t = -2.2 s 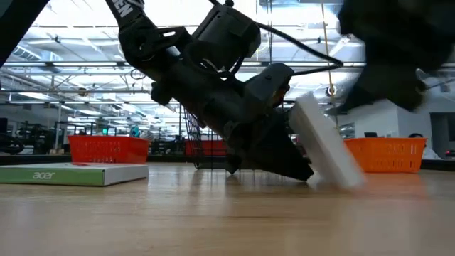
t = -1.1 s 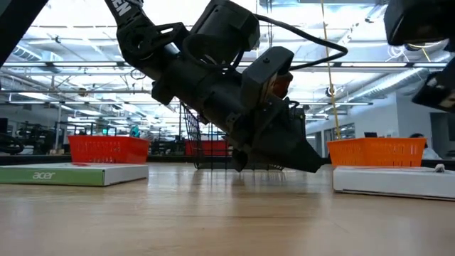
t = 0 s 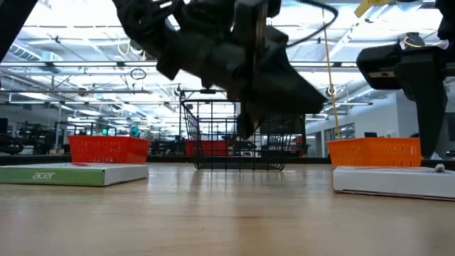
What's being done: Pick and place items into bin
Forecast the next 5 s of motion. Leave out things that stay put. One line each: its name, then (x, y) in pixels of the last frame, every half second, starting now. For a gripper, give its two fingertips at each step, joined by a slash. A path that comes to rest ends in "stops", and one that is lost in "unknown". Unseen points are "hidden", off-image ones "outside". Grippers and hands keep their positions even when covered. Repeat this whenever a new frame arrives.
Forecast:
white cardboard box: (400, 182) (398, 183) (391, 155) (384, 127) (376, 90) (372, 90) (358, 96) hidden hidden hidden hidden
robot's left gripper: (323, 104)/(325, 97) (319, 75)/(321, 67) (320, 46)/(322, 36) outside outside outside outside outside outside outside outside
robot's right gripper: outside/(428, 156) outside/(424, 188) (441, 201)/(438, 200) (387, 108)/(387, 108) (346, 69)/(346, 69) (341, 65)/(341, 65) (332, 100)/(332, 100) (341, 128)/(341, 128) (334, 125)/(343, 126) (306, 82)/(309, 88) outside/(304, 15)

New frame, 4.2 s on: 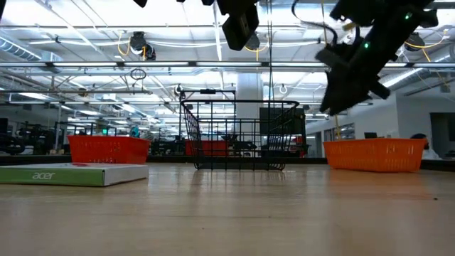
green and white Acer box: (68, 174) (68, 174) (68, 174) (68, 174) (68, 174) (68, 174) (94, 176) (148, 177) (199, 181) (219, 183) (219, 184)
robot's left gripper: outside (248, 0)/outside (169, 21)/(166, 13) (116, 124)/(114, 121) (74, 139)/(74, 139) (43, 146)/(43, 146) (41, 178)/(40, 178) (87, 172)/(87, 171) (121, 184)/(121, 183) (148, 164)/(148, 163) (146, 159)/(146, 158)
robot's right gripper: (321, 112)/(329, 115) (307, 49)/(306, 58) outside/(300, 8) (283, 51)/(275, 59) (272, 62)/(272, 62) (272, 63)/(272, 63) (272, 63)/(272, 63) (275, 80)/(275, 80) (286, 114)/(286, 114) (315, 146)/(315, 146) (309, 189)/(309, 189)

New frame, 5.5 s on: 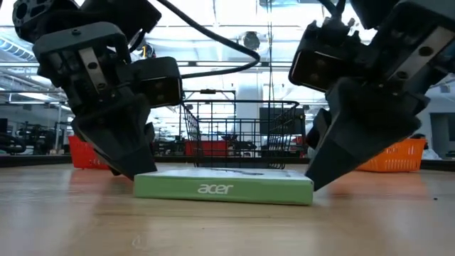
green and white Acer box: (223, 186) (237, 182) (245, 128) (276, 195) (275, 199) (266, 198) (257, 198) (236, 187) (237, 182) (241, 182) (243, 183)
robot's left gripper: (156, 203)/(156, 202) (182, 187)/(182, 186) (207, 175)/(207, 175) (206, 173)/(206, 173) (193, 174)/(192, 172) (162, 90)/(161, 89) (162, 88)/(162, 87) (166, 103)/(164, 100) (162, 133)/(161, 132) (161, 184)/(161, 183) (177, 186)/(177, 185)
robot's right gripper: (291, 177)/(291, 177) (293, 170)/(293, 170) (284, 87)/(284, 87) (252, 30)/(251, 36) (295, 84)/(290, 106) (318, 94)/(318, 95) (280, 179)/(280, 180) (248, 189)/(248, 189) (249, 103)/(249, 103) (290, 156)/(290, 156) (278, 179)/(278, 179)

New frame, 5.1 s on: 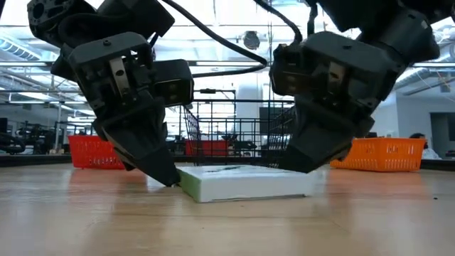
green and white Acer box: (243, 183) (185, 144) (249, 168) (271, 176) (272, 176) (265, 178) (256, 174) (249, 171) (215, 148) (213, 145) (214, 142)
robot's left gripper: (177, 186)/(176, 185) (181, 183)/(181, 183) (211, 155)/(211, 154) (222, 149)/(222, 148) (218, 159)/(218, 158) (215, 160)/(216, 160) (202, 172)/(202, 172) (197, 177)/(197, 177) (199, 178)/(199, 177) (211, 169)/(212, 168) (217, 159)/(218, 157)
robot's right gripper: (273, 176)/(273, 176) (235, 124)/(235, 124) (244, 147)/(244, 147) (280, 155)/(280, 155) (292, 167)/(292, 167) (301, 157)/(301, 157) (296, 180)/(296, 180) (267, 158)/(267, 158) (253, 139)/(253, 139) (251, 137)/(251, 137) (245, 129)/(245, 129)

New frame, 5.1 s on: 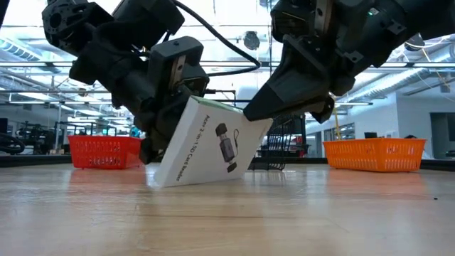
green and white Acer box: (213, 142) (280, 145) (383, 171) (405, 177) (405, 177) (401, 178) (383, 178) (362, 178) (368, 177) (370, 176) (365, 176)
robot's left gripper: (219, 155)/(219, 155) (223, 151)/(223, 150) (226, 144)/(227, 143) (231, 137)/(231, 135) stops
robot's right gripper: (246, 131)/(246, 131) (238, 125)/(238, 125) (254, 123)/(254, 123) (350, 106)/(350, 106) (435, 140)/(413, 147) outside/(435, 171) (453, 219)/(426, 207) (414, 227)/(412, 226) (375, 165)/(375, 165) (355, 135)/(353, 136) (352, 154)/(338, 157)

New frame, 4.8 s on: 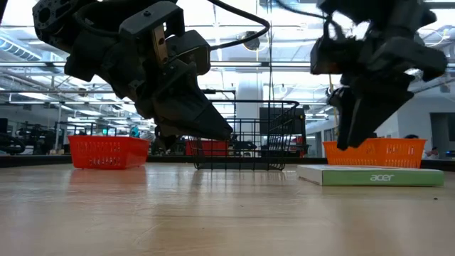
green and white Acer box: (370, 176) (359, 177) (364, 178) (377, 178) (382, 177) (386, 177) (390, 177) (395, 178) (394, 179) (374, 177) (362, 176)
robot's left gripper: (230, 134)/(230, 131) (228, 136)/(229, 134) (227, 138)/(227, 136) (227, 138)/(227, 136) (236, 133)/(236, 132) (260, 104)/(260, 104) (275, 127)/(275, 127) (317, 180)/(317, 180) (314, 178)/(314, 178) (328, 111)/(328, 110) (323, 174)/(324, 174)
robot's right gripper: (352, 146)/(342, 149) (363, 180)/(348, 180) (375, 219)/(374, 219) (354, 154)/(354, 154) (384, 151)/(384, 151) (405, 147)/(405, 147) (416, 152)/(416, 152) (443, 175)/(443, 175) (422, 175)/(422, 175) (385, 167)/(385, 167) (360, 154)/(360, 154)

